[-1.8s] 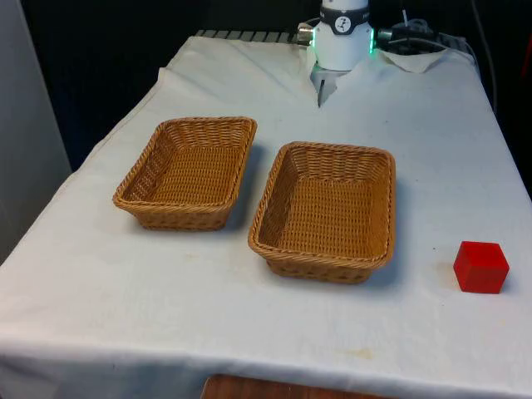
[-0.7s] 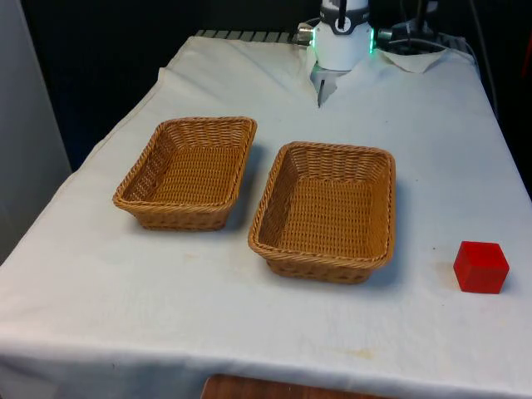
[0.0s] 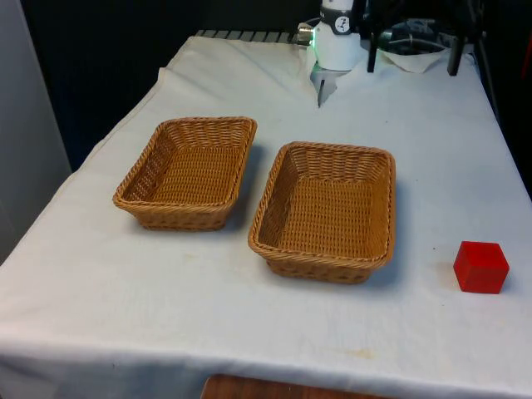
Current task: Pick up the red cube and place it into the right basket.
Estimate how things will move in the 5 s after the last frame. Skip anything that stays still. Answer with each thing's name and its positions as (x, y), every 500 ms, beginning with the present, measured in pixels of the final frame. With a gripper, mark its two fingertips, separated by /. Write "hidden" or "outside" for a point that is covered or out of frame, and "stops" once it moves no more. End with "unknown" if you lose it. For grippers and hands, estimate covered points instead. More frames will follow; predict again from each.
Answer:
black two-finger gripper: (370, 71)/(452, 74) (397, 107)/(482, 108) (433, 149)/(507, 149) (468, 190)/(530, 190) (475, 221)/(530, 219) (473, 242)/(530, 239) (466, 256)/(530, 253) (462, 269)/(530, 266) (462, 276)/(530, 273) (465, 279)/(530, 277) (469, 282)/(523, 279)

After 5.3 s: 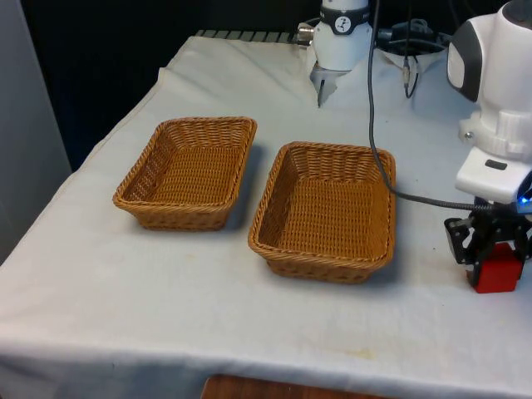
red cube: (495, 267) (489, 244) (474, 220) (460, 196) (463, 165) (461, 152) (457, 150) (457, 150) (449, 154) (431, 161) (414, 169)
black two-finger gripper: (473, 284)/(518, 278) (465, 261)/(511, 254) (449, 237)/(497, 231) (434, 214)/(482, 209) (436, 184)/(486, 178) (434, 171)/(484, 165) (430, 169)/(480, 164) (430, 168)/(480, 164) (422, 171)/(472, 168) (404, 177)/(454, 176) (386, 183)/(436, 184)

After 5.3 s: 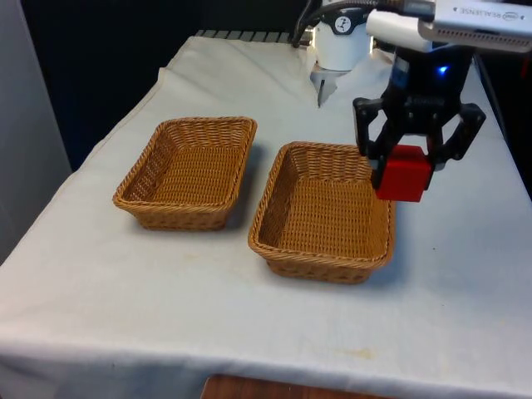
red cube: (403, 173) (384, 175) (357, 179) (335, 175) (334, 175) (336, 175) (336, 173) (329, 169) (321, 165) (321, 157) (316, 179)
black two-finger gripper: (375, 187)/(425, 189) (359, 189)/(406, 190) (330, 193)/(377, 195) (309, 189)/(355, 192) (309, 189)/(355, 192) (311, 190)/(358, 190) (312, 188)/(359, 187) (305, 184)/(351, 184) (298, 181)/(343, 180) (298, 172)/(343, 170) (295, 194)/(336, 193)

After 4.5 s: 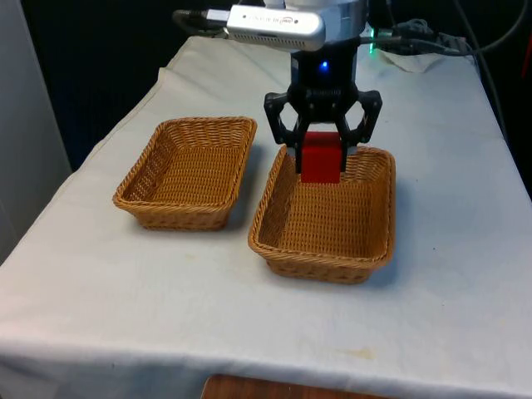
red cube: (321, 157) (316, 179) (301, 157) (286, 135) (268, 123) (244, 125) (220, 128) (207, 134) (198, 149) (197, 153) (198, 154)
black two-finger gripper: (298, 172)/(343, 170) (295, 194)/(336, 193) (281, 172)/(321, 170) (266, 150)/(306, 147) (249, 137)/(287, 134) (226, 137)/(262, 136) (203, 140)/(237, 139) (191, 145)/(225, 144) (182, 159)/(214, 157) (175, 152)/(213, 150) (168, 138)/(214, 137)

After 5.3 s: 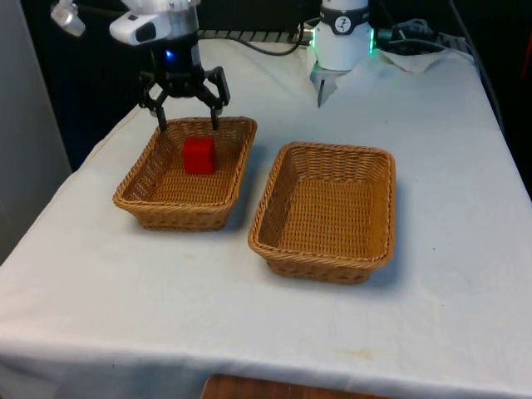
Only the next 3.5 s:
black two-finger gripper: (164, 131)/(215, 129) (176, 109)/(233, 106) (195, 93)/(255, 88) (219, 83)/(280, 76) (249, 82)/(311, 74) (275, 86)/(337, 78) (278, 97)/(341, 92) (280, 104)/(343, 100)

